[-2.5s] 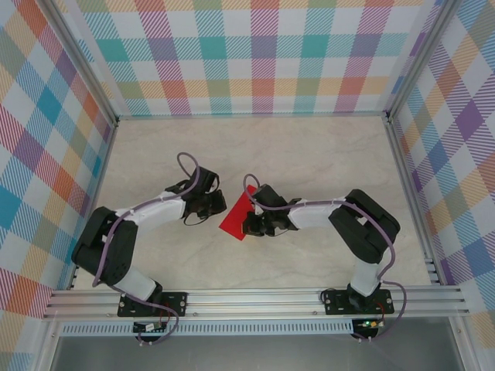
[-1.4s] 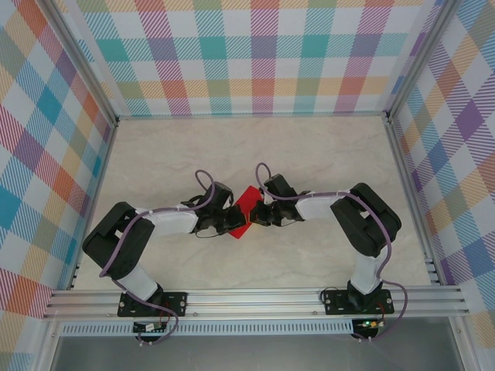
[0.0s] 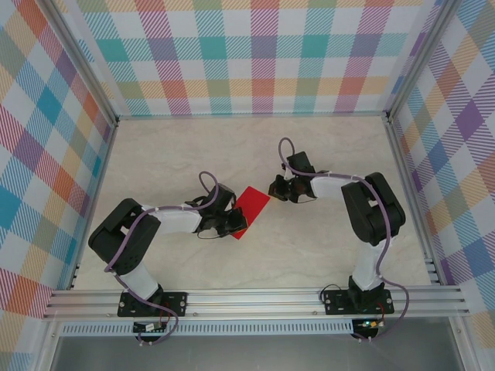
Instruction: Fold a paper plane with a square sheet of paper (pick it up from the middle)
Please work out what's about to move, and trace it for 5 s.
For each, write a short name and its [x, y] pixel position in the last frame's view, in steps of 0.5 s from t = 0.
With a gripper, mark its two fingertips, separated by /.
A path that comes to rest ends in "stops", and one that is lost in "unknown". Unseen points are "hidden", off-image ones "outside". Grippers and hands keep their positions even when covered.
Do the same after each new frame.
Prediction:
robot's left gripper: [246, 228]/[246, 228] [246, 227]/[246, 227] [254, 218]/[254, 218] [253, 221]/[253, 221] [247, 231]/[247, 231] [241, 240]/[241, 240] [206, 216]/[216, 213] [175, 218]/[194, 206] [178, 220]/[200, 206] [194, 222]/[214, 209] [204, 227]/[224, 214]
robot's right gripper: [269, 194]/[269, 194] [254, 211]/[254, 211] [254, 211]/[254, 211] [254, 212]/[254, 212] [254, 212]/[254, 212] [254, 212]/[254, 212] [246, 205]/[246, 205] [229, 220]/[229, 220] [250, 231]/[252, 230] [248, 223]/[258, 222] [246, 236]/[254, 236]

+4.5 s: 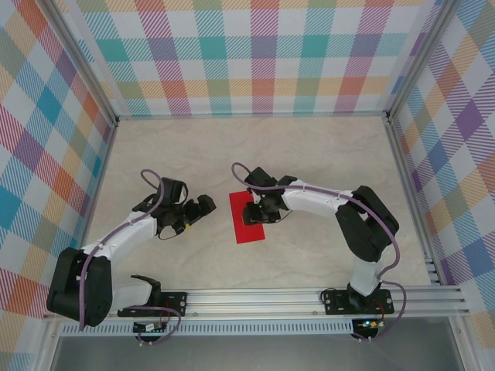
robot's left gripper: [192, 222]/[213, 208] [204, 226]/[223, 213] [207, 231]/[224, 219] [216, 231]/[229, 222] [220, 234]/[232, 225] [219, 235]/[232, 226] [223, 237]/[236, 228] [228, 235]/[240, 227] [234, 230]/[244, 223] [236, 229]/[245, 223] [242, 226]/[249, 221]
robot's right gripper: [247, 222]/[257, 221] [247, 235]/[255, 236] [243, 227]/[254, 227] [241, 220]/[252, 221] [241, 216]/[250, 218] [243, 200]/[251, 202] [246, 200]/[254, 202] [246, 201]/[254, 203] [250, 202]/[255, 204] [248, 221]/[250, 221] [248, 222]/[249, 223]

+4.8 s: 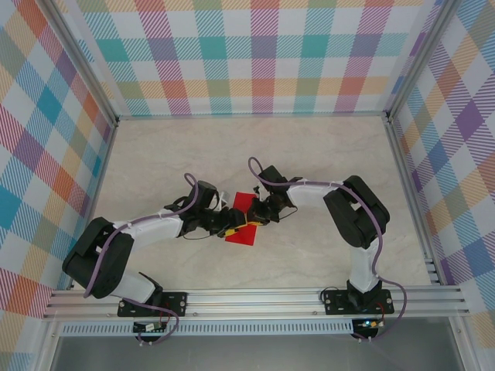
robot's left gripper: [239, 229]/[247, 224] [244, 225]/[251, 220] [246, 223]/[250, 220] [246, 223]/[249, 220] [246, 223]/[249, 220] [246, 223]/[249, 220] [250, 224]/[253, 222] stops
robot's right gripper: [248, 222]/[250, 223] [250, 222]/[252, 222] [255, 218]/[261, 221] [251, 221]/[256, 224] [249, 222]/[252, 224] [251, 223]/[252, 223] [255, 224]/[256, 224] [255, 221]/[256, 221] stops

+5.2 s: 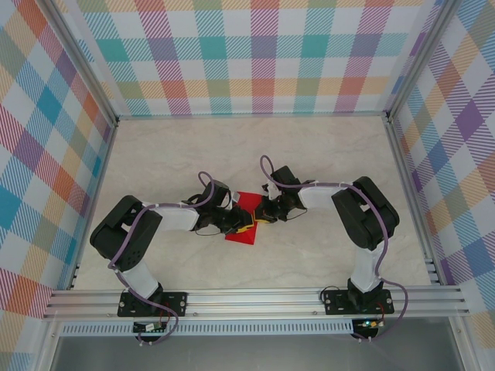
robot's left gripper: [251, 227]/[254, 225] [251, 227]/[254, 225] [249, 229]/[252, 227] [249, 229]/[252, 228] [249, 230]/[252, 228] [249, 230]/[252, 228] [249, 230]/[251, 228] [249, 230]/[251, 228] [246, 224]/[249, 223] [240, 224]/[242, 223] [240, 219]/[243, 218]

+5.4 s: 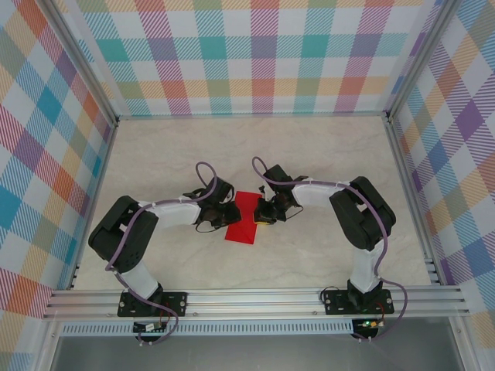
robot's right gripper: [256, 223]/[257, 223] [256, 223]/[257, 223] [256, 223]/[257, 223] [255, 222]/[256, 222] [246, 236]/[248, 236] [246, 237]/[247, 237] [248, 241]/[249, 241] [250, 242]/[251, 242] [244, 235]/[244, 235] [248, 238]/[249, 238] [253, 242]/[254, 242]

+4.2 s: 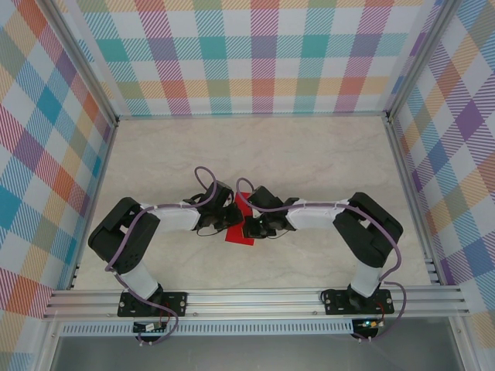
robot's left gripper: [239, 220]/[240, 219] [239, 220]/[240, 219] [239, 220]/[240, 219] [240, 222]/[242, 221] [243, 228]/[244, 227] [246, 230]/[247, 230] [244, 228]/[245, 228] [237, 220]/[238, 219] [235, 217]/[236, 217] [230, 210]/[231, 210] [214, 198]/[219, 195]
robot's right gripper: [245, 235]/[246, 235] [254, 245]/[255, 245] [249, 237]/[249, 237] [250, 239]/[250, 239] [250, 239]/[251, 239] [250, 239]/[251, 239] [251, 240]/[251, 240] [252, 242]/[252, 242] [252, 242]/[253, 242] [252, 242]/[253, 241] [250, 234]/[258, 234]

